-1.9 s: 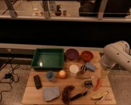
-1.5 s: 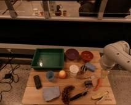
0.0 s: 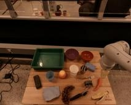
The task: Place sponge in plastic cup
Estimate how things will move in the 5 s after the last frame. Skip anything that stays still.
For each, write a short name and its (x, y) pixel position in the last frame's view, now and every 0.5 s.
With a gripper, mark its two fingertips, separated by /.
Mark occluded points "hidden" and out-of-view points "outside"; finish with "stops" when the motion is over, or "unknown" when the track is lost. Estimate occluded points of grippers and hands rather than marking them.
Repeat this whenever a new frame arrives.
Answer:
robot's right gripper: (102, 76)/(98, 62) (102, 76)/(98, 62) (102, 76)/(98, 62) (102, 76)/(98, 62) (101, 75)/(98, 61) (99, 72)/(96, 58) (96, 70)/(94, 57) (94, 70)/(92, 58) (93, 69)/(92, 58) (95, 70)/(93, 59) (94, 71)/(93, 60)

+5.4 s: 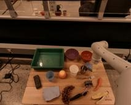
blue sponge: (90, 67) (90, 67) (90, 67) (90, 67) (90, 67) (89, 67) (89, 67) (89, 67) (90, 67) (91, 66) (93, 65)
robot's right gripper: (93, 71)/(93, 61) (94, 72)/(93, 62) (94, 73)/(93, 63) (93, 74)/(92, 64) (92, 72)/(91, 66) (92, 70)/(92, 67) (92, 69)/(92, 68) (92, 69)/(92, 68) (92, 69)/(92, 68) (94, 68)/(93, 67) (96, 67)/(96, 65)

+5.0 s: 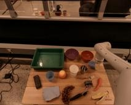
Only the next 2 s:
blue sponge: (93, 65) (94, 64) (93, 67) (89, 69) (85, 71)
robot's right gripper: (96, 67)/(96, 65) (97, 66)/(97, 64) (97, 69)/(97, 67) (94, 71)/(94, 69) (89, 72)/(89, 70)

